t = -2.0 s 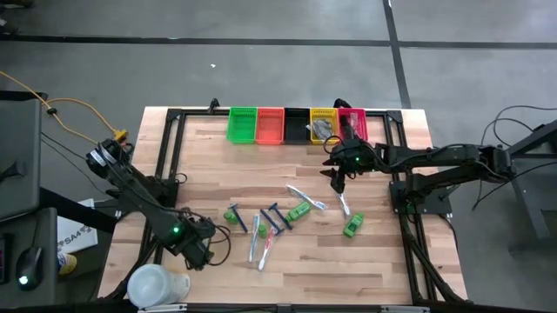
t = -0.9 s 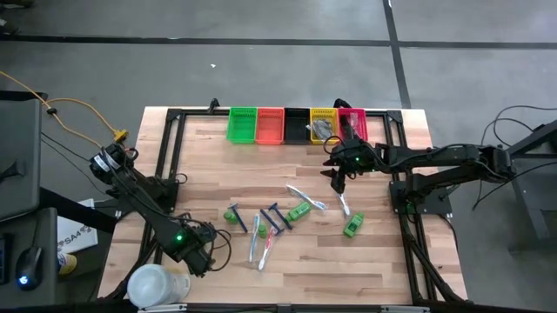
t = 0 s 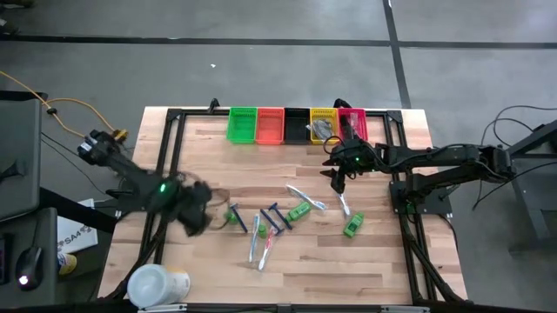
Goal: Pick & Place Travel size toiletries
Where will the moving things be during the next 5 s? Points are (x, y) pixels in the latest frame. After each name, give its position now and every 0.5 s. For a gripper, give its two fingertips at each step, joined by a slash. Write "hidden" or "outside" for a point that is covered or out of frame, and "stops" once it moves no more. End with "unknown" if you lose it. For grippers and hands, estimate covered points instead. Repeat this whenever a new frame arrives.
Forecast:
green labelled toiletry bottle: hidden hidden hidden (245, 114) (245, 114) (245, 114) (244, 114) (243, 117) (242, 123) stops
robot's left gripper: (196, 199)/(199, 206) (217, 146)/(220, 152) (229, 112)/(233, 116) (231, 114)/(236, 116) (228, 111)/(233, 113) (230, 114)/(235, 116) (230, 114)/(235, 116) (230, 112)/(237, 115) (229, 111)/(236, 115) (221, 126)/(227, 133) (210, 175)/(213, 184)

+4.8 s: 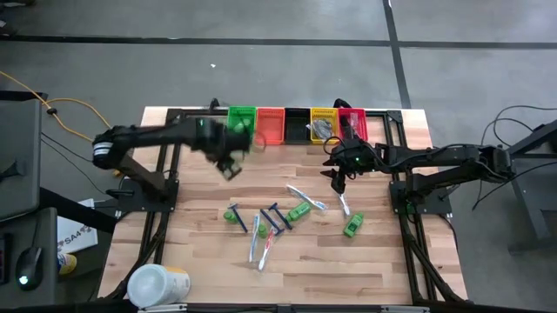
robot's left gripper: (218, 156)/(223, 164) (208, 191)/(207, 200) (222, 202)/(218, 215) (229, 207)/(224, 221) (233, 207)/(228, 221) (232, 212)/(228, 222) (233, 216)/(230, 222) (233, 194)/(232, 200) (234, 147)/(235, 153) (238, 112)/(242, 117) (235, 109)/(239, 112)

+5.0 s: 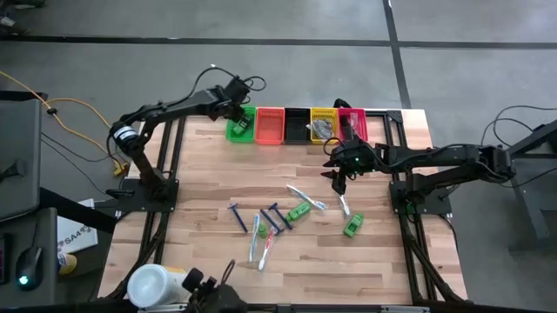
robot's left gripper: (235, 109)/(239, 112) (234, 111)/(238, 114) (232, 113)/(239, 117) (229, 108)/(237, 113) (230, 123)/(238, 129) (248, 175)/(253, 183) (253, 198)/(258, 207) (257, 209)/(264, 216) (261, 216)/(267, 224) (258, 215)/(266, 224) (256, 213)/(266, 225)

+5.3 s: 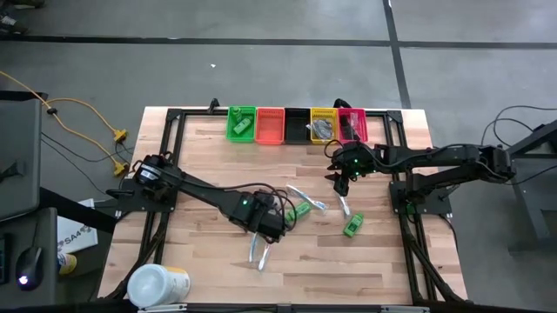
robot's left gripper: (253, 214)/(265, 223) (259, 222)/(273, 229) (259, 224)/(272, 229) (261, 227)/(270, 230) (257, 230)/(265, 233) (260, 231)/(265, 234) (247, 199)/(251, 202) (237, 136)/(241, 140) (235, 112)/(239, 115) (237, 126)/(240, 129) (233, 132)/(237, 134)

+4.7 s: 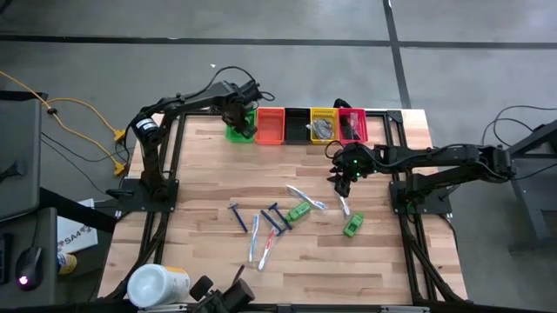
robot's left gripper: (236, 128)/(239, 131) (232, 132)/(236, 135) (229, 129)/(238, 135) (228, 117)/(237, 124) (238, 109)/(246, 117) (244, 112)/(252, 122) (237, 111)/(245, 121) (232, 114)/(240, 123) (230, 115)/(238, 124) stops
robot's right gripper: (327, 179)/(329, 172) (327, 179)/(329, 172) (327, 179)/(329, 172) (338, 182)/(341, 176) (365, 195)/(370, 192) (364, 213)/(369, 207) (366, 218)/(366, 210) (369, 223)/(369, 213) (367, 222)/(364, 209) (367, 218)/(359, 207) (364, 220)/(356, 210)

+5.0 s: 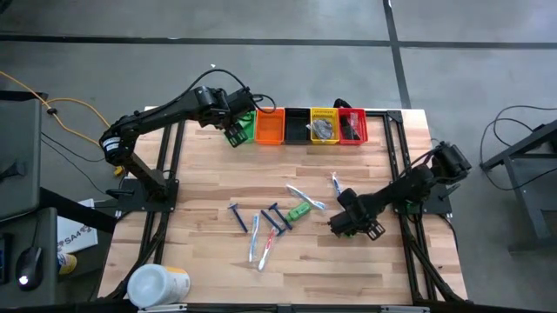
green labelled toiletry bottle: (352, 225) hidden hidden hidden (303, 162) (290, 152) (280, 154) (272, 154) (270, 152) (268, 150) (265, 147)
robot's left gripper: (227, 116)/(234, 127) (226, 117)/(232, 127) (222, 116)/(230, 126) (230, 126)/(236, 136) (258, 147)/(261, 157) (271, 146)/(273, 156) (272, 147)/(274, 157) (273, 148)/(275, 158) (274, 152)/(276, 160) (272, 156)/(273, 161) (267, 143)/(269, 147)
robot's right gripper: (364, 220)/(356, 210) (362, 218)/(358, 213) (366, 216)/(363, 212) (358, 182)/(356, 178) (325, 153)/(323, 151) (303, 140)/(301, 137) (291, 143)/(289, 141) (280, 144)/(278, 143) (277, 146)/(274, 144) (274, 150)/(272, 148) (282, 146)/(278, 139)

